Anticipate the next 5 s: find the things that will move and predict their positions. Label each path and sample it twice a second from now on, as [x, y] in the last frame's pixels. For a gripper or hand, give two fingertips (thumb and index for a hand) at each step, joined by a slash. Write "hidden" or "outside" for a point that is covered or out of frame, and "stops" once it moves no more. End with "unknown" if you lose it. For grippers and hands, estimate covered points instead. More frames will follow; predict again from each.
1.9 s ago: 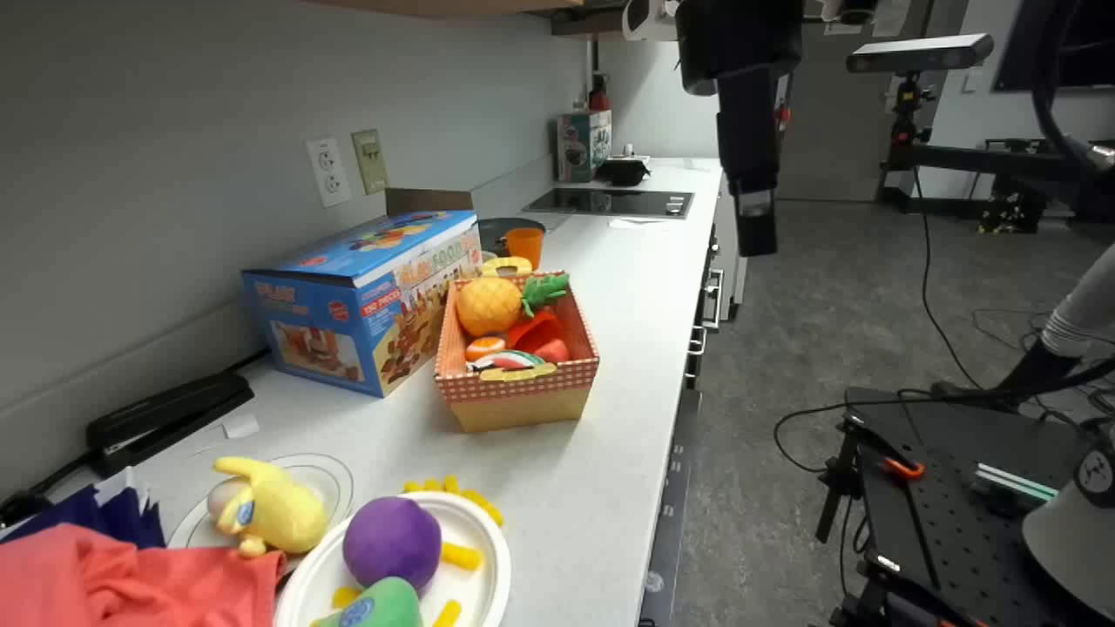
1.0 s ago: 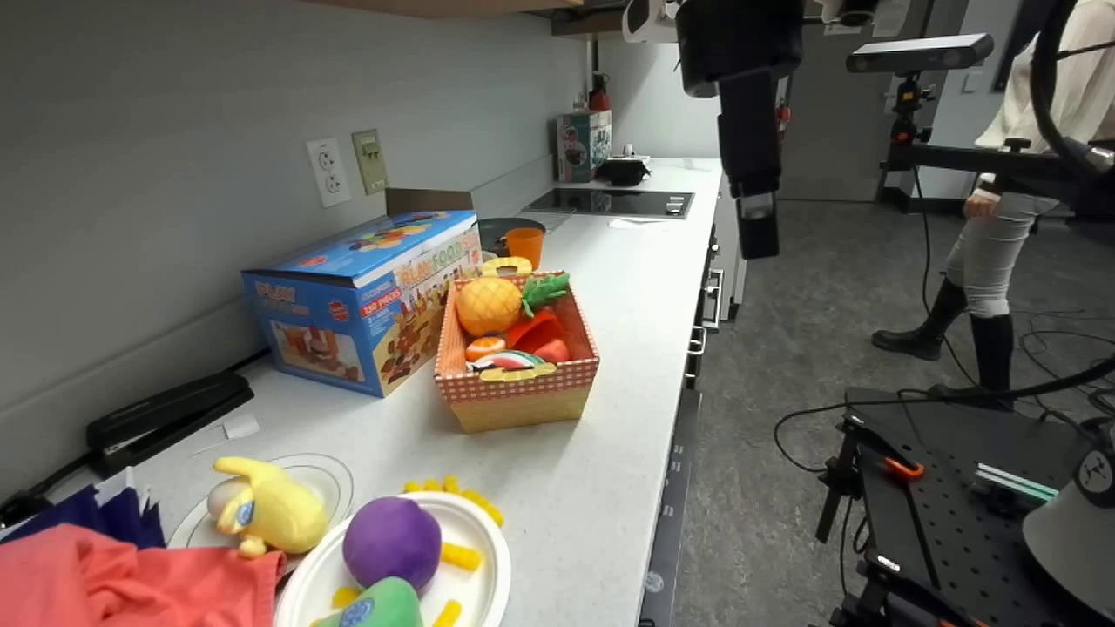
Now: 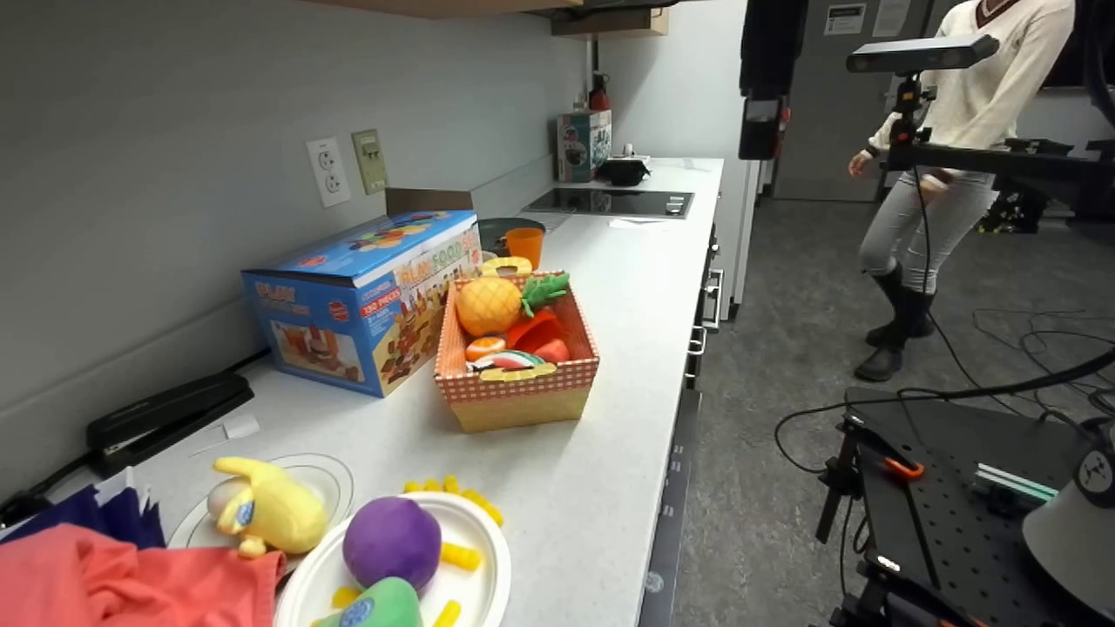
black robot gripper: [756, 159]/[760, 152] [723, 105]/[746, 86] outside outside outside outside outside outside outside outside outside
human hand on the left: [850, 169]/[854, 176] [832, 180]/[827, 187] [818, 191]/[812, 195] [835, 200]/[832, 203] [918, 223]/[924, 229] outside outside outside outside outside outside

